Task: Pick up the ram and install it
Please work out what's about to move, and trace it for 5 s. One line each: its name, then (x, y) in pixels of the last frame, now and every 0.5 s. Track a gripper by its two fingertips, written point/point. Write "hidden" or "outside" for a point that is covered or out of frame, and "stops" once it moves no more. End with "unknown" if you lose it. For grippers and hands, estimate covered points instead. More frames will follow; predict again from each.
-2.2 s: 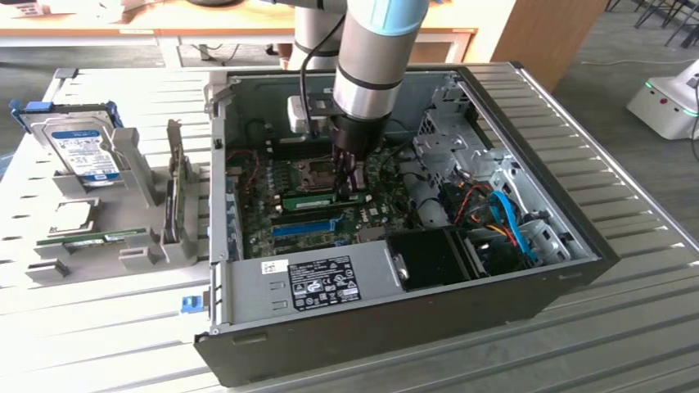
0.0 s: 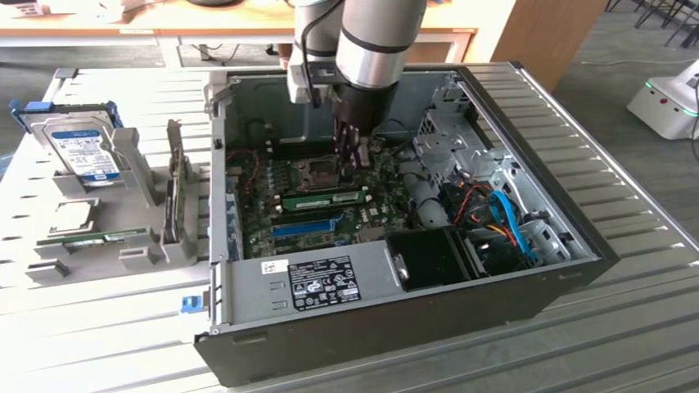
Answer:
black robot gripper: (336, 187)/(335, 177) (337, 179)/(336, 169) (339, 171)/(337, 161) (340, 163)/(339, 153) (341, 156)/(340, 146) (342, 152)/(341, 142) (342, 147)/(341, 138) (343, 144)/(342, 135) stops

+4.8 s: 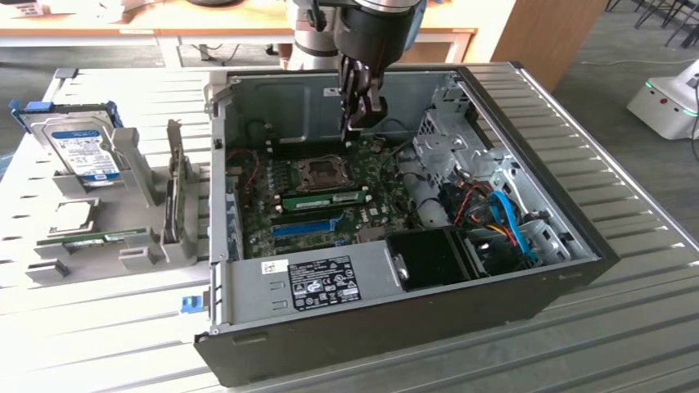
black robot gripper: (343, 142)/(342, 133) (343, 140)/(342, 134) (343, 139)/(343, 135) (344, 139)/(344, 135) (349, 138)/(349, 135) (356, 138)/(356, 135) (363, 138)/(363, 134) (367, 139)/(367, 136) (367, 143)/(367, 139) (366, 146)/(366, 143) (366, 150)/(366, 146)

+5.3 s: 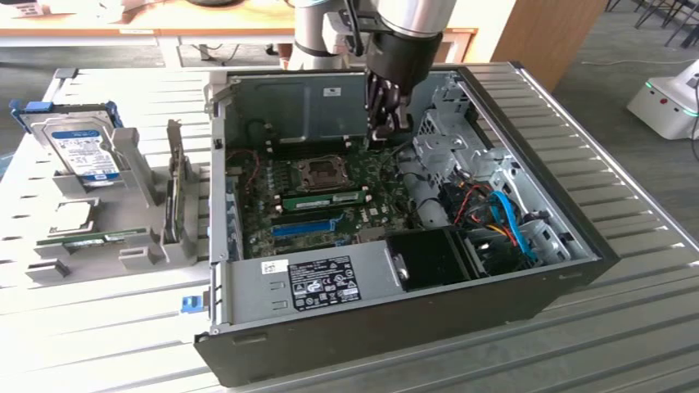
black robot gripper: (366, 152)/(366, 148) (365, 156)/(365, 153) (364, 161)/(364, 157) (364, 165)/(364, 162) (363, 169)/(363, 166) (363, 173)/(363, 170) (362, 177)/(362, 174) (361, 181)/(361, 177) (361, 184)/(361, 180) (360, 186)/(360, 183) (360, 189)/(360, 186)

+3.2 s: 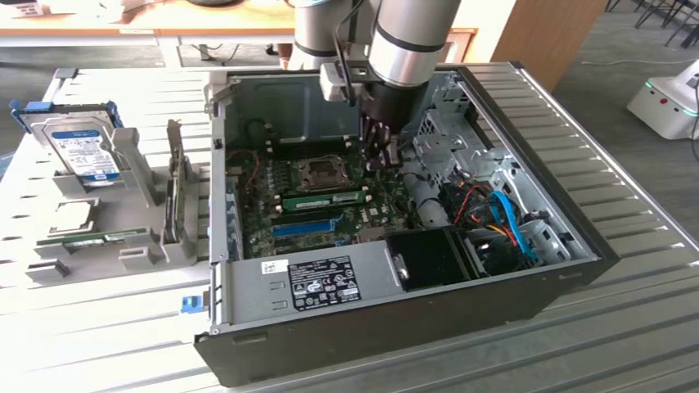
black robot gripper: (362, 179)/(362, 176) (361, 182)/(361, 179) (360, 185)/(360, 181) (360, 188)/(360, 184) (359, 190)/(359, 187) stops

